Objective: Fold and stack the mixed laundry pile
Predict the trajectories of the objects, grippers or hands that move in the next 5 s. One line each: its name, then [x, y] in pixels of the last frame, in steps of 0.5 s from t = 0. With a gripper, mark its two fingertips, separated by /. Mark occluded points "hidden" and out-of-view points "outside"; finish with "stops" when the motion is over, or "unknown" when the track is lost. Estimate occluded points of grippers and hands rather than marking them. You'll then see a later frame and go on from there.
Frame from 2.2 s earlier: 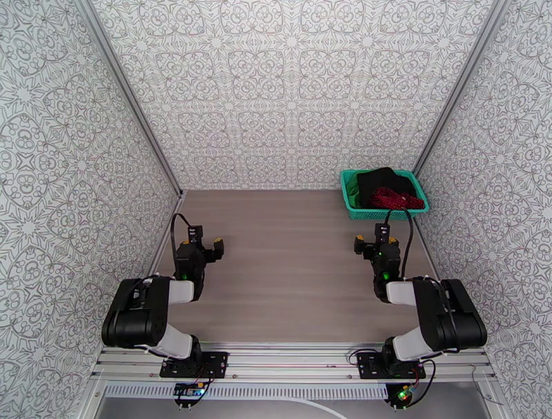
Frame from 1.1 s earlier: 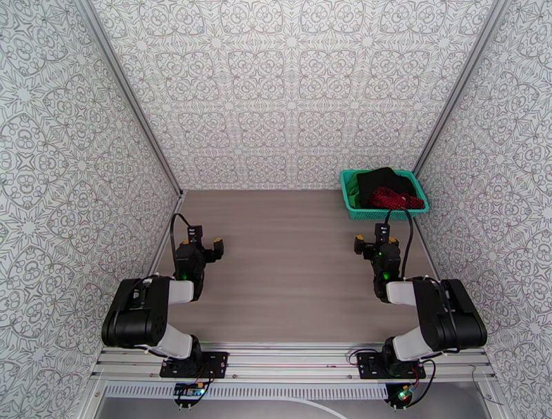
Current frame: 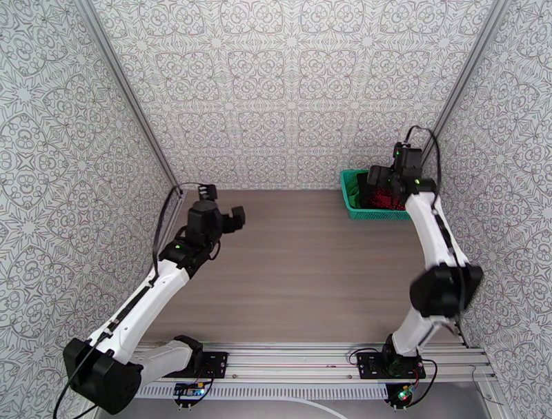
black garment: [382, 184] [381, 186] [377, 182] [369, 173] [350, 180] [290, 216] [256, 245] [272, 271] [274, 271] [273, 265] [272, 261]
left gripper: [204, 209]/[239, 208] [219, 220]/[251, 219] [229, 225]/[260, 226] [231, 224]/[262, 226] [219, 223]/[252, 224] [188, 228]/[227, 227] [197, 237]/[233, 237] [222, 249]/[247, 251] [228, 270]/[238, 271] [236, 284]/[241, 285] [236, 285]/[244, 282]
right gripper: [373, 171]/[403, 172] [367, 180]/[390, 181] [369, 173]/[383, 173] [379, 142]/[385, 142] [358, 131]/[363, 130] [286, 184]/[290, 183] [286, 237]/[291, 235] [310, 275]/[316, 273] [308, 278]/[313, 277] [306, 255]/[311, 255] [301, 251]/[308, 247]

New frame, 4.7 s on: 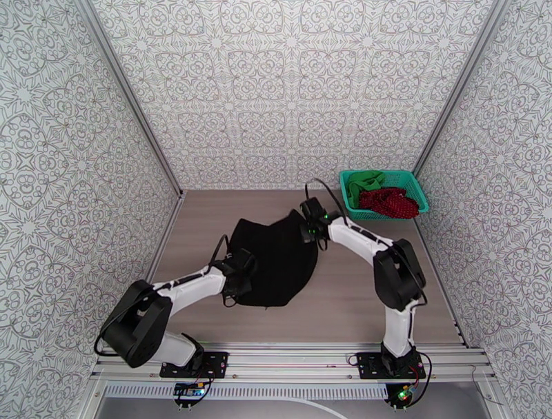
black garment: [273, 261] [272, 262] [272, 262] [272, 262] [272, 262] [272, 262] [272, 262] [272, 262] [270, 260] [259, 252] [254, 243]
left gripper: [241, 289]/[245, 289] [232, 283]/[243, 277] [224, 277]/[241, 265] [216, 278]/[236, 261] [209, 284]/[229, 261] [204, 284]/[226, 260] [211, 269]/[230, 255] [211, 265]/[225, 256] [213, 256]/[216, 253] [203, 229]/[206, 228] [200, 214]/[204, 213]
right gripper: [304, 238]/[310, 238] [299, 260]/[307, 252] [293, 283]/[305, 267] [281, 295]/[297, 286] [264, 301]/[283, 310] [251, 305]/[273, 329] [253, 306]/[275, 330] [254, 306]/[275, 330] [258, 302]/[277, 324] [278, 284]/[287, 294] [294, 266]/[297, 269]

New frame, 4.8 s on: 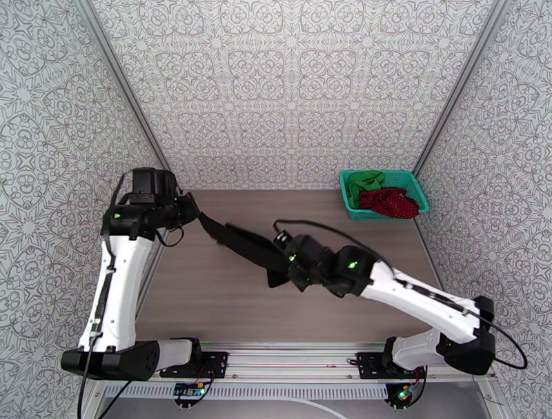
black garment: [253, 247] [257, 235] [261, 223] [265, 231] [270, 261] [272, 256] stops
left gripper: [197, 213]/[200, 212] [205, 215]/[209, 213] [214, 216]/[218, 215] [217, 239]/[221, 237] [215, 274]/[219, 272] [227, 238]/[231, 236] [233, 233]/[238, 231] [231, 232]/[242, 225] [223, 232]/[244, 217] stops
right gripper: [290, 272]/[293, 276] [300, 256]/[304, 259] [310, 240]/[314, 242] [315, 251]/[318, 252] [311, 285]/[315, 287] [311, 260]/[315, 263] [307, 253]/[312, 257] [308, 249]/[315, 252] [311, 250]/[322, 249] [314, 260]/[324, 256] [316, 264]/[325, 257]

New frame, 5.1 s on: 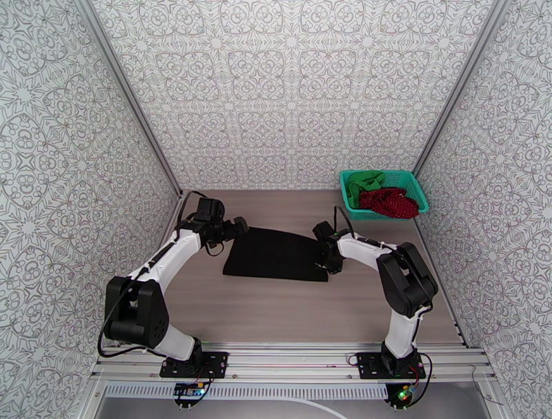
black garment: [275, 255] [275, 255] [291, 253] [302, 252] [292, 255] [290, 255] [287, 255] [284, 256] [284, 256] [283, 256] [279, 257]
left gripper: [223, 234]/[243, 221] [225, 246]/[244, 233] [255, 253]/[267, 246] [275, 259]/[281, 257] [259, 257]/[264, 255] [255, 255]/[259, 253] [255, 256]/[260, 253] [255, 256]/[260, 253] [255, 258]/[261, 252] [247, 255]/[252, 252] [247, 267]/[253, 265]
right gripper: [317, 265]/[325, 257] [317, 265]/[322, 261] [326, 246]/[331, 244] [331, 231]/[335, 232] [318, 234]/[323, 236] [313, 234]/[317, 235] [298, 236]/[302, 238] [278, 247]/[282, 248] [265, 241]/[283, 241] [282, 259]/[287, 260] [277, 265]/[282, 266]

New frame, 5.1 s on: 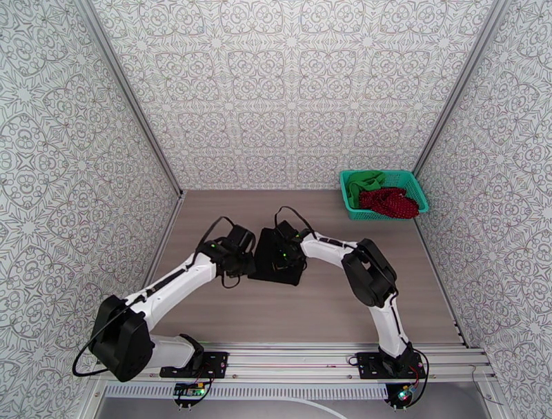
black garment: [278, 257] [279, 253] [283, 245] [286, 237] [286, 237] [285, 236] [270, 223] [264, 218] [259, 214] stops
left gripper: [247, 270]/[253, 268] [251, 270]/[257, 268] [252, 250]/[257, 248] [253, 233]/[257, 229] [257, 244]/[262, 242] [259, 254]/[265, 252] [244, 238]/[250, 236] [237, 232]/[246, 229] [232, 229]/[244, 224] [224, 221]/[238, 216] [218, 214]/[232, 209]
right gripper: [275, 266]/[280, 267] [289, 256]/[300, 256] [301, 260]/[315, 259] [312, 262]/[329, 261] [309, 251]/[321, 251] [306, 241]/[313, 242] [290, 233]/[296, 234] [287, 228]/[295, 230] [285, 223]/[297, 226] [306, 210]/[323, 212] [343, 194]/[366, 195]

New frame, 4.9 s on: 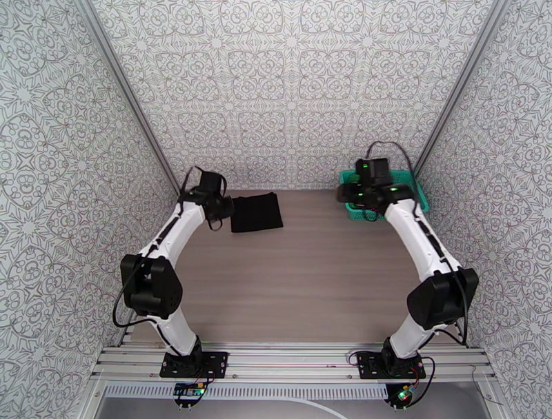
red polka-dot garment: [389, 202] [389, 202] [388, 203] [388, 203] [386, 194] [357, 208] [338, 217] [326, 223] [322, 226] [322, 230] [322, 232]
left gripper: [216, 212]/[231, 206] [224, 221]/[235, 216] [231, 229]/[240, 227] [235, 227]/[246, 224] [225, 202]/[242, 197] [233, 213]/[252, 211] [258, 234]/[274, 230] [294, 261]/[304, 254] [306, 262]/[315, 255] [313, 263]/[320, 257] [314, 266]/[319, 261]
right gripper: [341, 193]/[364, 194] [350, 195]/[370, 196] [359, 197]/[376, 198] [367, 196]/[373, 197] [382, 160]/[386, 160] [361, 164]/[365, 164] [345, 169]/[349, 169] [331, 176]/[335, 176] [324, 180]/[328, 180] [321, 183]/[326, 183] [326, 188]/[331, 188]

